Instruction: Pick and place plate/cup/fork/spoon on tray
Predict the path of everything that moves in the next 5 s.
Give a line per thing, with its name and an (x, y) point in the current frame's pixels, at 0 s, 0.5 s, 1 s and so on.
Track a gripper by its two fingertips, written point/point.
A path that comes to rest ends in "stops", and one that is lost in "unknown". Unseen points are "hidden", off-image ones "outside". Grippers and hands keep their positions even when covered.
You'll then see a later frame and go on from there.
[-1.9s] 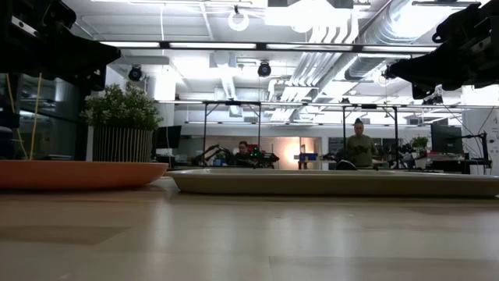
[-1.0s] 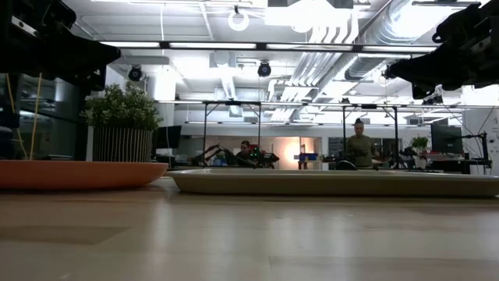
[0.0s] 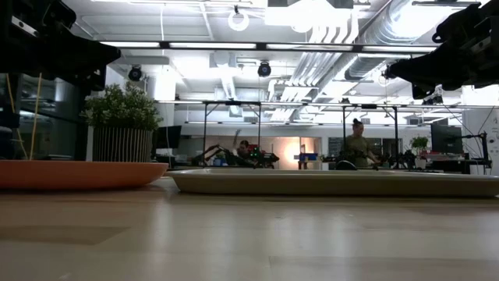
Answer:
orange-pink plate: (72, 175) (72, 175) (72, 175) (72, 175) (73, 168) (74, 162) (75, 155) (82, 171) (103, 164) (129, 149) (201, 105)
robot's left gripper: (117, 52)/(117, 52) (126, 29)/(125, 28) (158, 93)/(153, 91) (162, 151)/(149, 160) (158, 165)/(145, 172) (148, 172)/(137, 177) (147, 174)/(137, 179) (143, 173)/(142, 173) (155, 148)/(155, 148) (166, 118)/(166, 118) (205, 69)/(205, 69)

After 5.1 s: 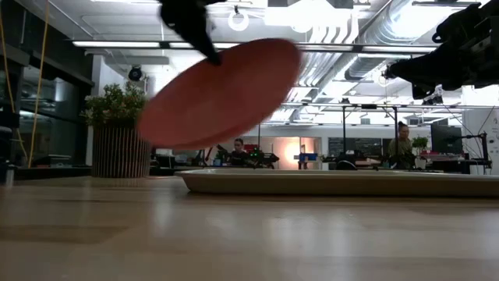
orange-pink plate: (218, 94) (316, 123) (332, 146) (331, 159) (328, 166) (327, 170) stops
robot's left gripper: (222, 64)/(222, 64) (296, 91)/(296, 91) (295, 130)/(295, 130) (295, 149)/(296, 149) (292, 152)/(294, 154) (283, 136)/(287, 141) (278, 58)/(286, 54) (245, 34)/(247, 26) (220, 31)/(219, 24) (218, 22)/(217, 17) (219, 35)/(218, 30)
robot's right gripper: (389, 69)/(389, 69) (389, 69)/(389, 69) (389, 69)/(389, 69) (389, 69)/(389, 69) (389, 69)/(389, 69) (389, 69)/(389, 69) (388, 72)/(388, 72) (388, 72)/(388, 72) (388, 72)/(388, 72) (392, 23)/(392, 23) (402, 3)/(402, 3)

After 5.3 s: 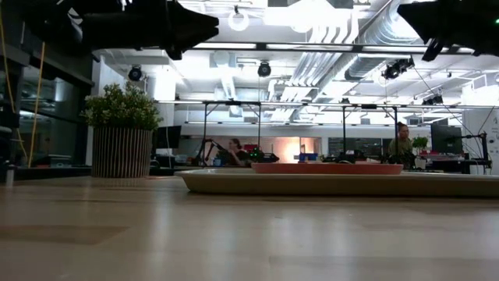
purple translucent cup: hidden hidden hidden hidden hidden hidden (442, 43) (374, 81) (381, 124) (380, 130) (379, 136)
robot's right gripper: (398, 9)/(398, 9) (385, 11)/(376, 33) (493, 24)/(486, 49) outside outside outside (430, 5)/(430, 5) (399, 80)/(399, 80) (390, 115)/(390, 115) (392, 129)/(392, 129) (389, 129)/(390, 129)

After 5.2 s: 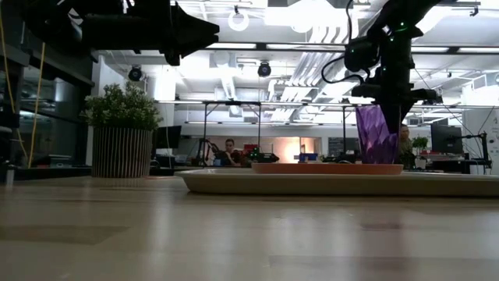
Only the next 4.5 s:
robot's left gripper: (218, 37)/(219, 29) (218, 37)/(219, 30) (218, 37)/(219, 30) (218, 37)/(219, 30) (218, 36)/(219, 27) (219, 23)/(215, 12) (219, 23)/(216, 12) (219, 26)/(216, 16) stops
robot's right gripper: (388, 129)/(390, 129) (385, 129)/(394, 129) (384, 113)/(393, 114) (382, 51)/(389, 57) outside/(361, 6) (368, 1)/(361, 14) outside/(361, 12) outside outside outside

